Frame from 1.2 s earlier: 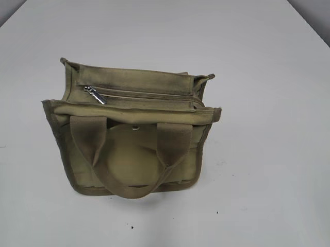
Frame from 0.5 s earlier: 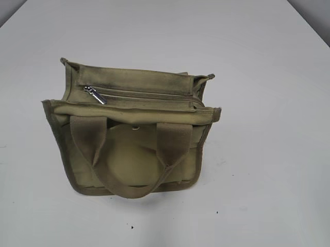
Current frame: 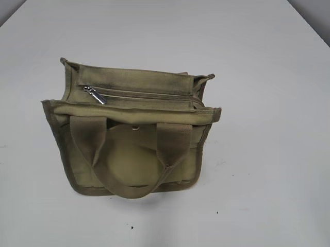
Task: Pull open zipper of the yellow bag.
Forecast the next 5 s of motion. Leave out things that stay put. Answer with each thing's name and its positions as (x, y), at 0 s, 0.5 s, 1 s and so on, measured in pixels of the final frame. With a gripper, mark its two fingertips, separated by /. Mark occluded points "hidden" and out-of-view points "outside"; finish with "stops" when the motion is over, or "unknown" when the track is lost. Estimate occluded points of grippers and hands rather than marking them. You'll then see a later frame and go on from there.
robot's left gripper: outside outside (20, 81)/(32, 68) (87, 76)/(98, 63) (76, 81)/(90, 72) (89, 91)/(102, 81) (101, 81)/(102, 80) (102, 76)/(102, 76) (103, 72)/(103, 72) (103, 75)/(103, 74) (103, 71)/(103, 71)
robot's right gripper: outside outside outside outside (283, 139)/(311, 111) (271, 79)/(298, 53) (167, 77)/(186, 43) (91, 80)/(103, 59) (98, 95)/(108, 77) (105, 94)/(107, 90) (131, 101)/(131, 101)

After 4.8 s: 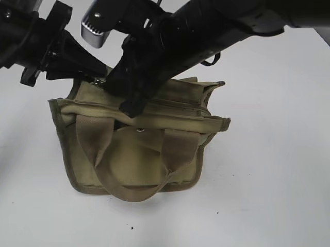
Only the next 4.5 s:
robot's left gripper: (105, 74)/(105, 73) (103, 71)/(103, 71) (102, 69)/(102, 69) (100, 71)/(100, 71) (59, 61)/(80, 51) outside outside stops
robot's right gripper: (115, 91)/(116, 87) (136, 101)/(136, 101) (217, 112)/(217, 112) (236, 119)/(236, 118) (242, 118)/(266, 108) (312, 186)/outside (264, 167)/outside outside stops

